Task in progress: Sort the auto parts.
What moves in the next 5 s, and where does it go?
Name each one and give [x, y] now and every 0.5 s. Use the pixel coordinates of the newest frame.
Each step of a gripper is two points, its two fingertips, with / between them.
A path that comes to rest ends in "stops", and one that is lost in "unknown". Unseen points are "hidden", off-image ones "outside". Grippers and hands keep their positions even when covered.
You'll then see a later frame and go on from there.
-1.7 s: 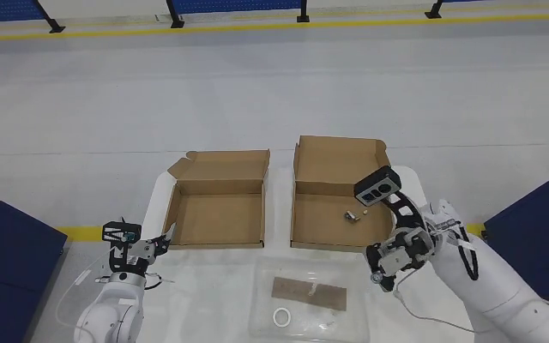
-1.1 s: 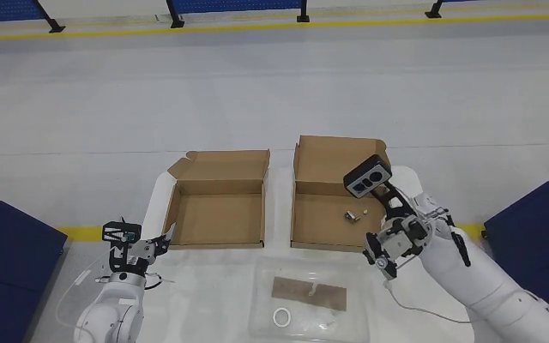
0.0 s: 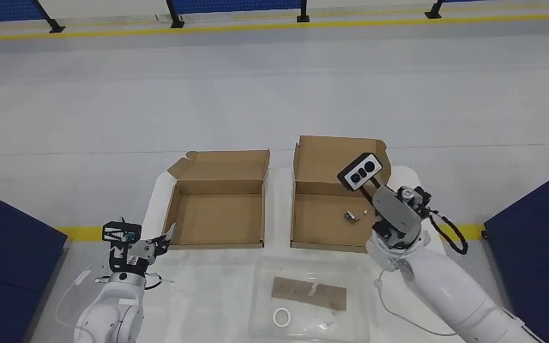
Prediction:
small metal fastener: [407, 195] [407, 197] [406, 199] [421, 201] [442, 217] [456, 247] [441, 252] [428, 244] [401, 235] [355, 252] [347, 228]
robot's right gripper: [407, 193]/[405, 194] [419, 176]/[417, 178] [399, 200]/[397, 201] [437, 186]/[435, 187] [444, 215]/[442, 217] [457, 246]/[455, 248] [435, 253]/[432, 254] [426, 236]/[423, 237] [405, 232]/[402, 233] [357, 248]/[357, 249] [348, 227]/[349, 227]

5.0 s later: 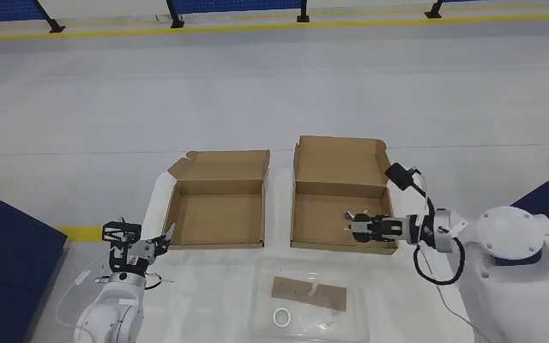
small metal fastener: [347, 228] [348, 218] [346, 204] hidden hidden hidden hidden [329, 212] stops
robot's right gripper: [348, 227]/[349, 227] [349, 211]/[350, 212] [345, 208]/[346, 209] [333, 195]/[334, 195] [330, 204]/[331, 204] [330, 209]/[331, 209] [329, 211]/[330, 211] [324, 209]/[332, 211] [301, 193]/[337, 202] [323, 205]/[346, 215] [358, 238]/[350, 241]

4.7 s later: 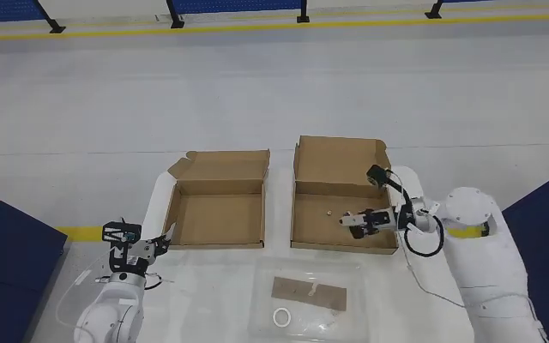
robot's left gripper: [124, 217]/[179, 223] [124, 217]/[179, 223] [124, 217]/[179, 223] [153, 216]/[204, 234] [208, 228]/[240, 276] [238, 240]/[257, 300] [269, 250]/[283, 311] [281, 264]/[285, 325] [283, 274]/[285, 335] [284, 276]/[288, 334] [284, 279]/[287, 336]
robot's right gripper: [341, 220]/[350, 229] [357, 238]/[351, 241] stops

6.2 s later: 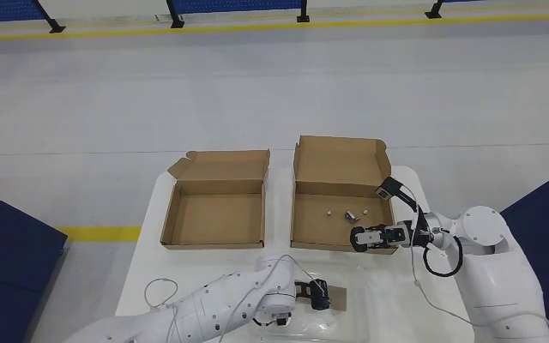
white ring: [281, 317] [282, 317] [283, 317] [285, 310] [288, 293] [291, 276] [277, 264] [263, 253] [257, 240] [253, 228] [241, 224]
robot's left gripper: [283, 303]/[284, 320] [284, 300]/[284, 321] [283, 305]/[283, 319] [287, 307]/[287, 309] [293, 292]/[293, 294] [291, 268]/[291, 269] [268, 258]/[268, 260] [264, 243]/[264, 244] [264, 228]/[264, 230] [245, 210]/[246, 211] [240, 212]/[241, 214]

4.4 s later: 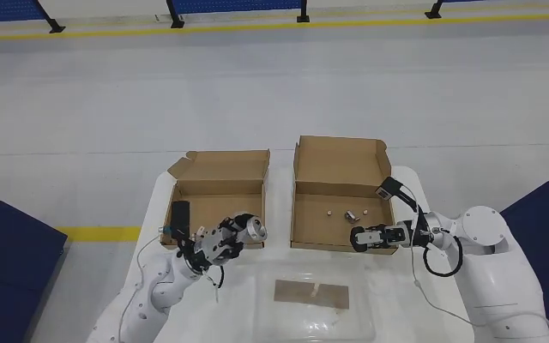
white ring: [256, 229] [238, 225] [253, 221] [268, 217] [263, 215] [249, 217] [232, 224] [231, 227] [242, 221] [245, 218] [240, 217]
robot's left gripper: [259, 218]/[259, 220] [240, 211]/[240, 213] [243, 206]/[243, 208] [268, 204]/[268, 206] [270, 197]/[270, 199] [261, 199]/[261, 201] [239, 206]/[238, 209] [239, 208]/[238, 210] [261, 204]/[261, 206] [234, 196]/[233, 198] [251, 202]/[251, 204]

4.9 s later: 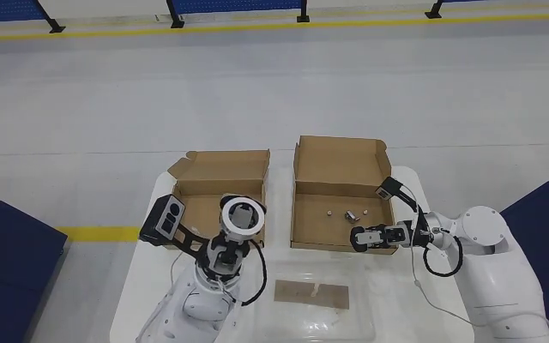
white ring: [242, 217] [234, 216] [239, 216] [254, 204] [253, 192] [248, 181] [242, 179] [236, 184] [231, 188] [228, 198] [227, 209]
robot's left gripper: [249, 200]/[249, 203] [241, 199]/[240, 202] [240, 199]/[240, 201] [261, 190]/[261, 192] [243, 185]/[244, 186] [244, 170]/[245, 171] [243, 172]/[244, 173] [239, 178]/[240, 178] [227, 188]/[228, 188] [223, 198]/[225, 198] [221, 211]/[222, 211]

